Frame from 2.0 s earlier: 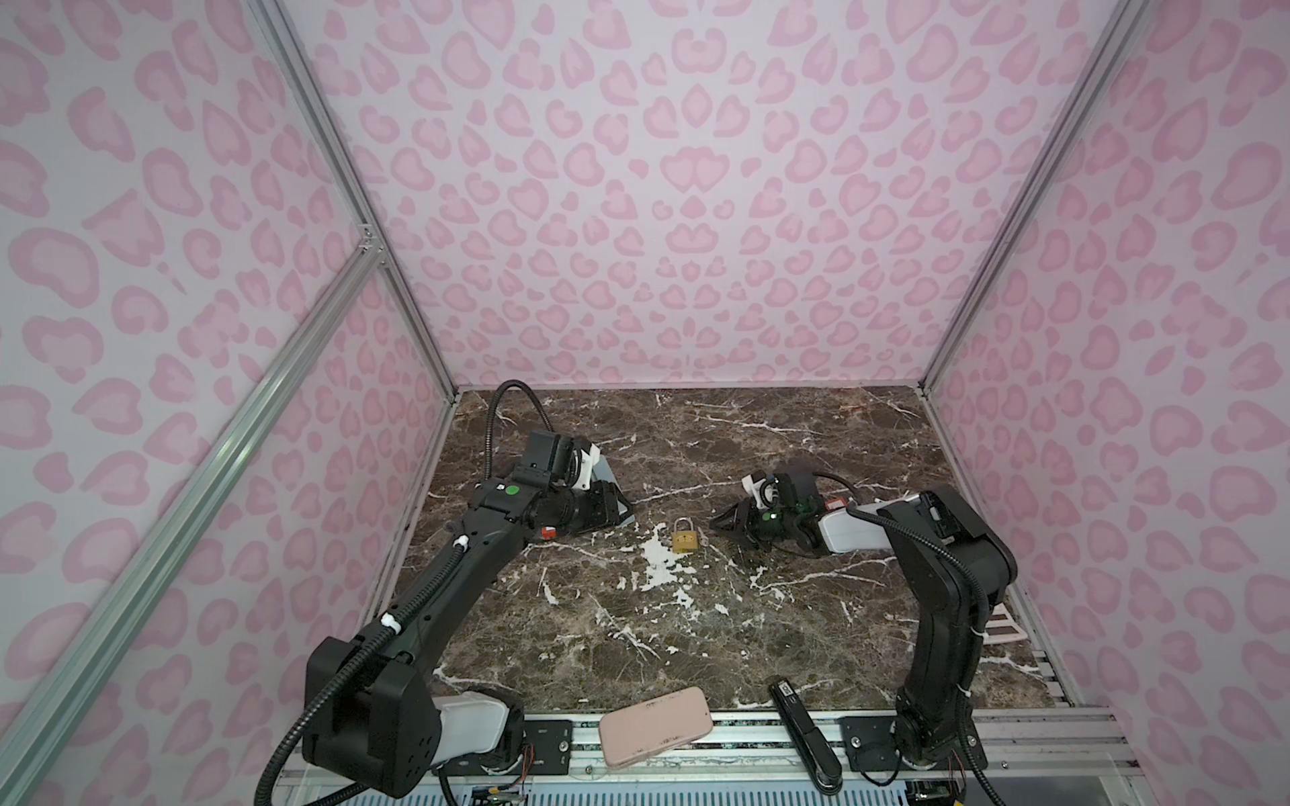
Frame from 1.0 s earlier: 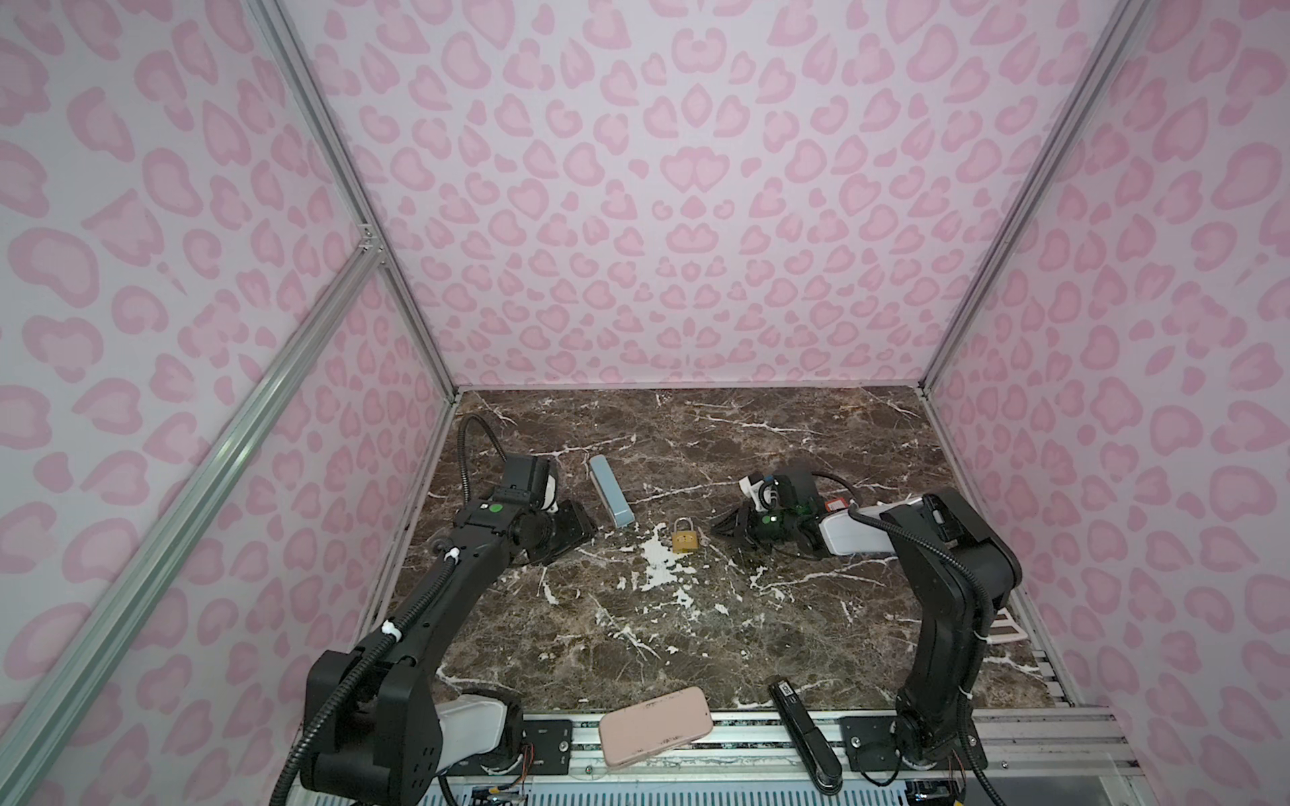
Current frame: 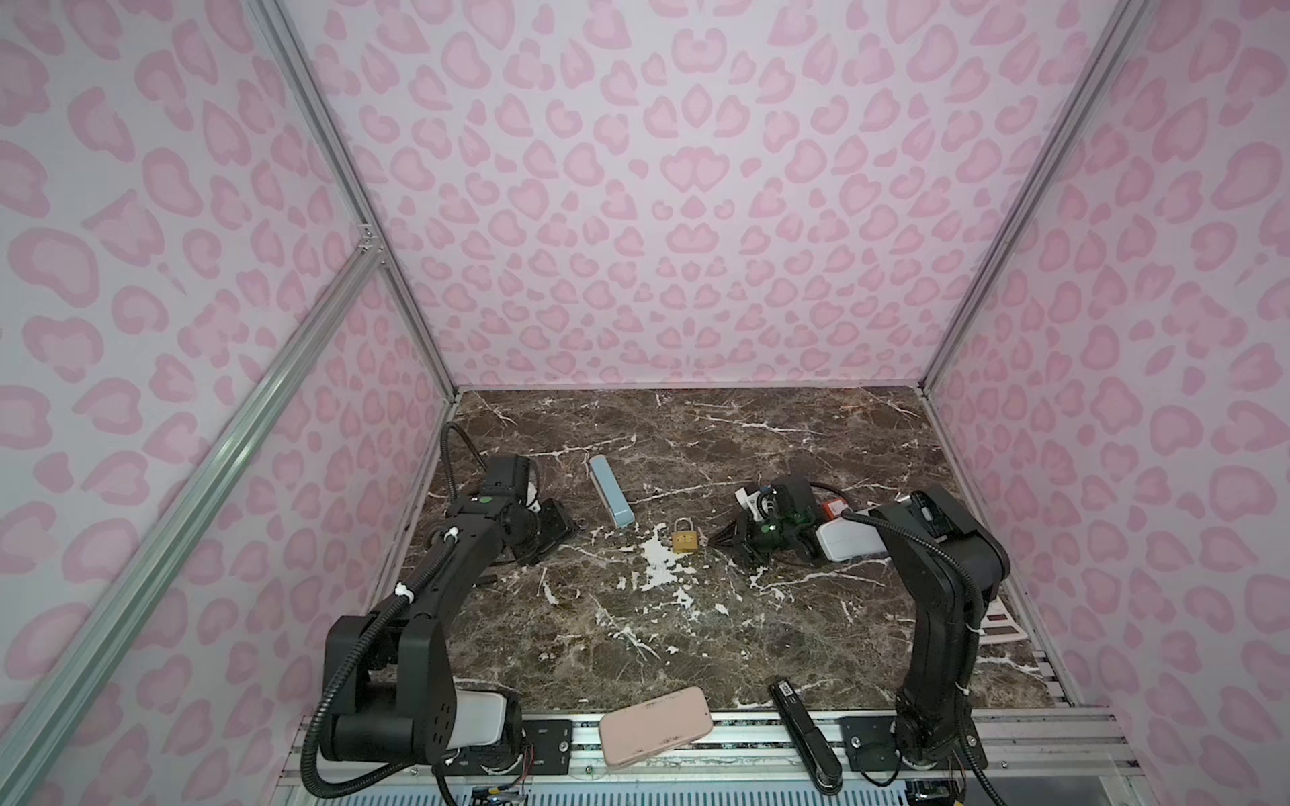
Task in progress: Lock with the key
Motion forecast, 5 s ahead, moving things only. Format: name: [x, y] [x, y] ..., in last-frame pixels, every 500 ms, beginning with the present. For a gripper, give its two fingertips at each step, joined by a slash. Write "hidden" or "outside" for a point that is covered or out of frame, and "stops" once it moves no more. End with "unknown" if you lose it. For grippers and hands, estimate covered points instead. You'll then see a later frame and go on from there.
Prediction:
red padlock: hidden [554, 532] [554, 532] [554, 532] hidden [554, 532] hidden [637, 490] [652, 492] [677, 496] [680, 494]
robot's left gripper: [555, 546]/[577, 529] [531, 535]/[557, 519] [517, 535]/[554, 522] [532, 535]/[568, 527] [539, 536]/[571, 529] [544, 531]/[568, 526] [554, 526]/[575, 521] [590, 506]/[612, 503] [652, 498]/[675, 506] stops
robot's right gripper: [709, 544]/[711, 545] [718, 524]/[722, 527] [722, 519]/[727, 522] [727, 522]/[732, 525] [729, 525]/[735, 527] [732, 528]/[737, 530] [732, 524]/[741, 528] [733, 493]/[745, 499] [681, 463]/[695, 469] [669, 483]/[685, 486] [663, 494]/[670, 495]

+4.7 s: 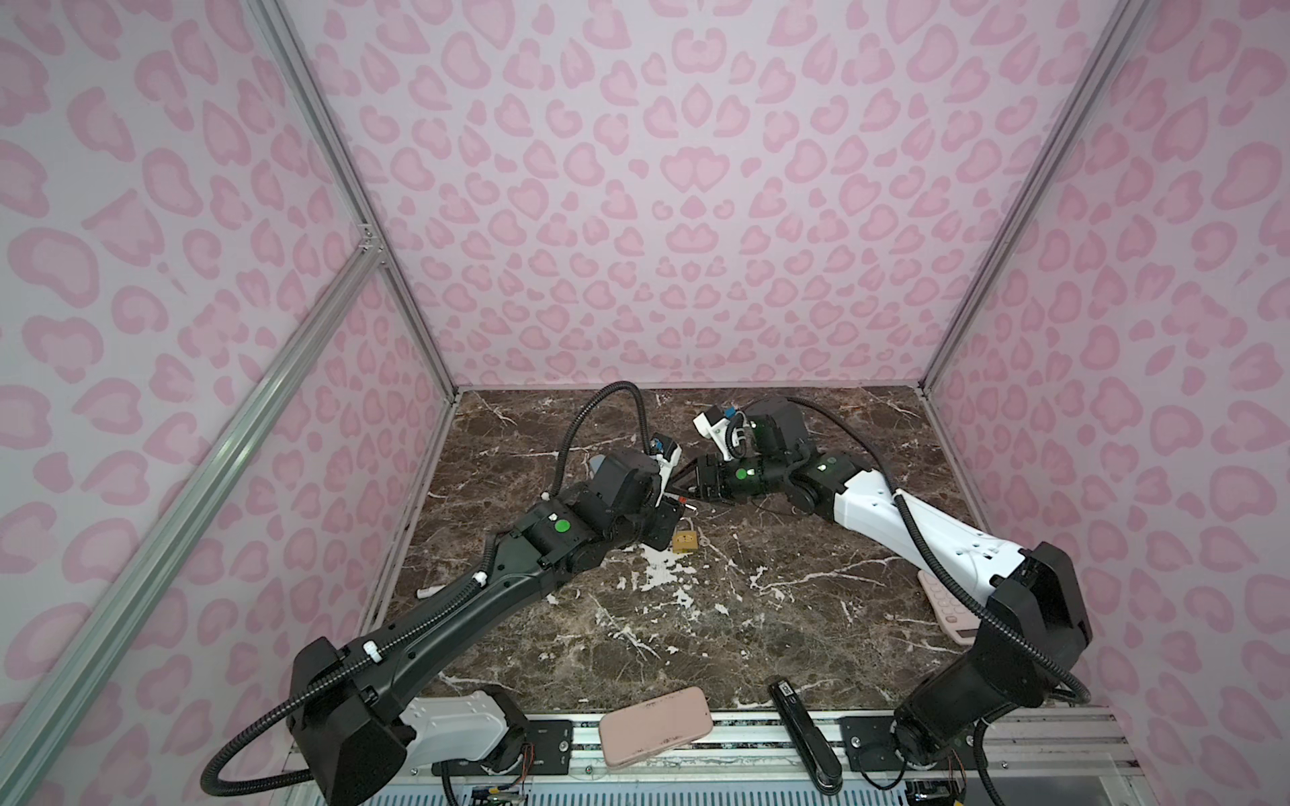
red padlock: [677, 496] [682, 493] [718, 477] [748, 465] [743, 460] [725, 457] [721, 454] [724, 451] [724, 451] [719, 449] [715, 443]
robot's left gripper: [658, 497]/[682, 508] [653, 496]/[683, 510] [637, 491]/[675, 506] [642, 451]/[676, 456] [684, 437]/[705, 442] [684, 423]/[701, 430] [689, 427]/[698, 431] [690, 428]/[696, 430] [692, 431]/[692, 432] [692, 431]/[693, 431] [680, 432]/[687, 434]
robot's right gripper: [665, 488]/[679, 491] [667, 493]/[669, 494] [725, 461]/[728, 463] [754, 462]/[757, 462] [756, 458]/[758, 456] [729, 459]/[730, 457] [722, 453]/[723, 451] [731, 449]/[732, 448] [732, 451]/[732, 449] [726, 445]/[726, 444] [726, 436]/[726, 436]

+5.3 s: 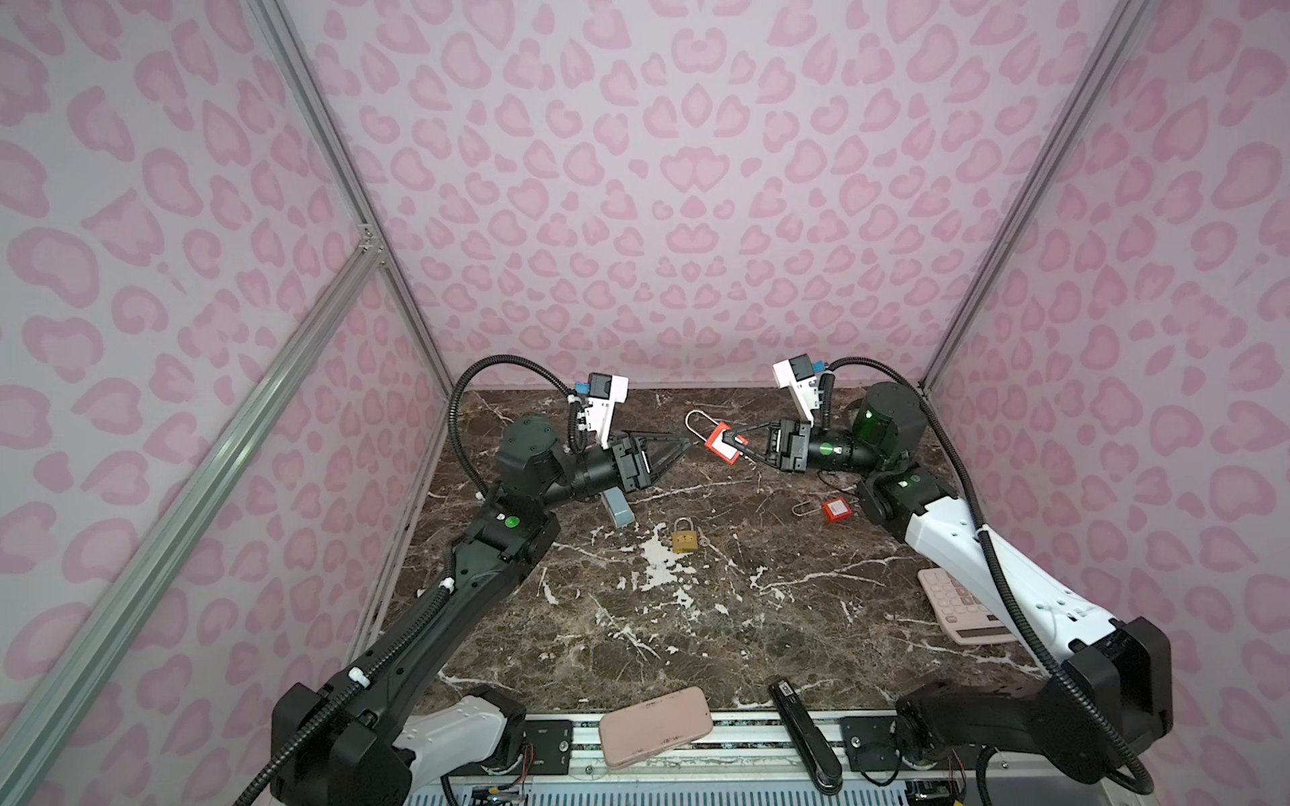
red padlock: [718, 439] [697, 441] [691, 441] stops
robot's right gripper: [724, 436]/[723, 436] [702, 437]/[701, 437] [695, 440]/[695, 439] [696, 439]/[695, 437] [710, 445]/[709, 444] [710, 461]/[708, 460] [707, 464]/[706, 463] [711, 457]/[709, 456] stops

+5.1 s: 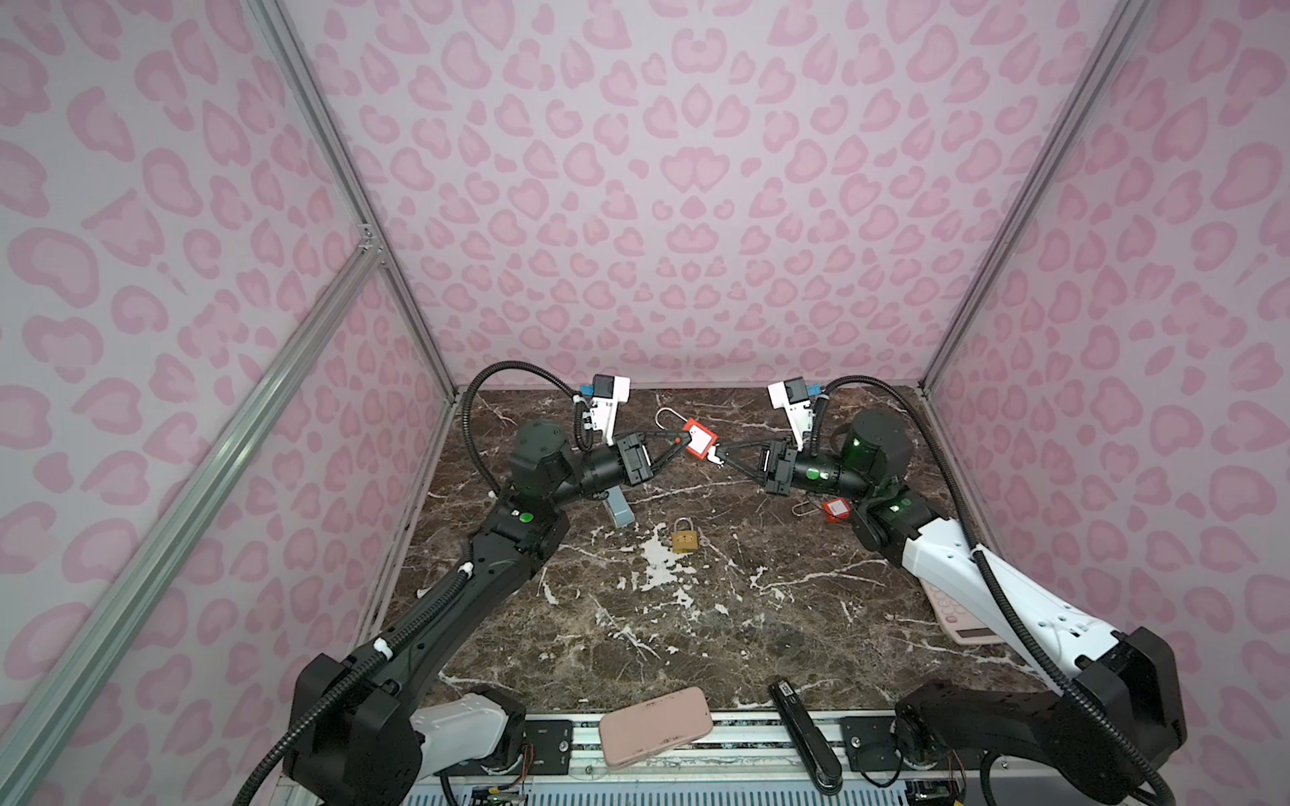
red padlock: [691, 433] [685, 438] [679, 443] [670, 436] [663, 428] [657, 421] [656, 421] [654, 422] [659, 436] [675, 464] [704, 509]
small silver key: [716, 455] [714, 459] [712, 463] [703, 455] [696, 445] [692, 438] [693, 439] [698, 443] [721, 449] [752, 460] [776, 481]
robot's left gripper: [684, 436]/[687, 435] [674, 442]/[678, 442] [670, 443]/[673, 443] [653, 428]/[657, 428] [651, 426]/[656, 425] [652, 425]/[656, 425] [650, 426]/[654, 426] [652, 430]/[655, 430] [650, 428]/[654, 427] [688, 474]/[694, 472] [728, 528]/[735, 527]
robot's right gripper: [716, 451]/[716, 451] [718, 456]/[718, 456] [719, 459]/[718, 459] [721, 459]/[721, 459] [725, 451]/[724, 450] [699, 439]/[696, 438] [685, 432]/[685, 432] [691, 436]/[691, 436] [715, 440]/[715, 440] [750, 459]/[750, 459] [785, 479]/[786, 479]

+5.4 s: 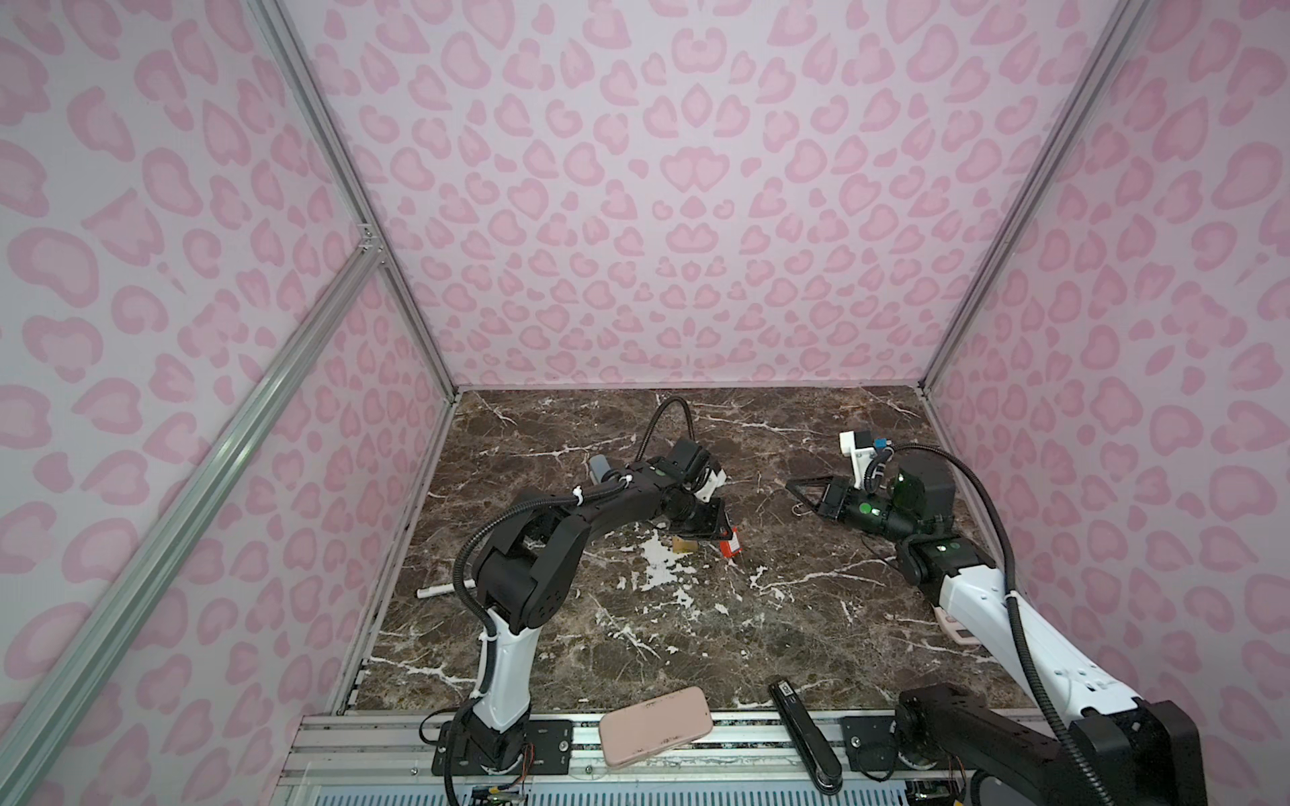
small silver key: [794, 496] [794, 496] [794, 496] [793, 496] [792, 496] [788, 502] [788, 502] [787, 506] [781, 522] [766, 546] [754, 544]
robot's left gripper: [723, 537]/[731, 537] [723, 536]/[731, 536] [716, 536]/[731, 536] [715, 533]/[734, 533] [716, 527]/[737, 526] [711, 524]/[737, 523] [715, 525]/[740, 524] [719, 522]/[744, 520] [708, 499]/[733, 497] [694, 517]/[721, 513] [696, 515]/[722, 511]
robot's right gripper: [788, 484]/[788, 484] [787, 484]/[787, 485] [787, 484]/[787, 484] [787, 485]/[788, 485] [788, 486]/[788, 486] [789, 495]/[790, 495] [790, 494]/[791, 495] [791, 495]/[791, 495] [782, 524]/[783, 524] [766, 539]/[767, 539] [752, 536]/[753, 536]

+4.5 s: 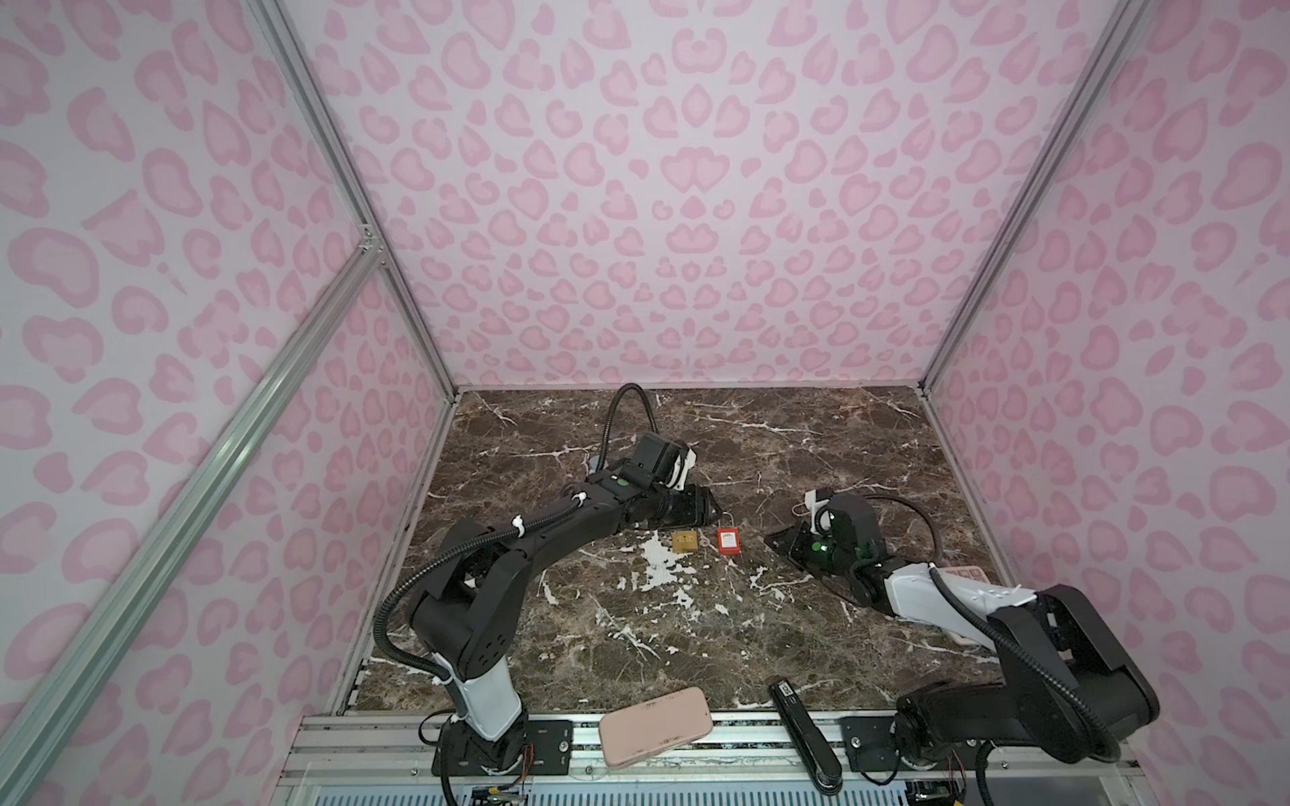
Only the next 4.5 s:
red padlock: hidden hidden [835, 510] hidden [835, 510] hidden [835, 510] [835, 510] [832, 519] [824, 539]
robot's right gripper: [767, 539]/[767, 539] [752, 536]/[753, 536] [746, 530]/[756, 538] [750, 533]/[763, 542] [747, 543]/[756, 551] [758, 527]/[768, 535] [819, 488]/[836, 496] [822, 488]/[840, 495] [818, 495]/[835, 501] [806, 520]/[825, 528]

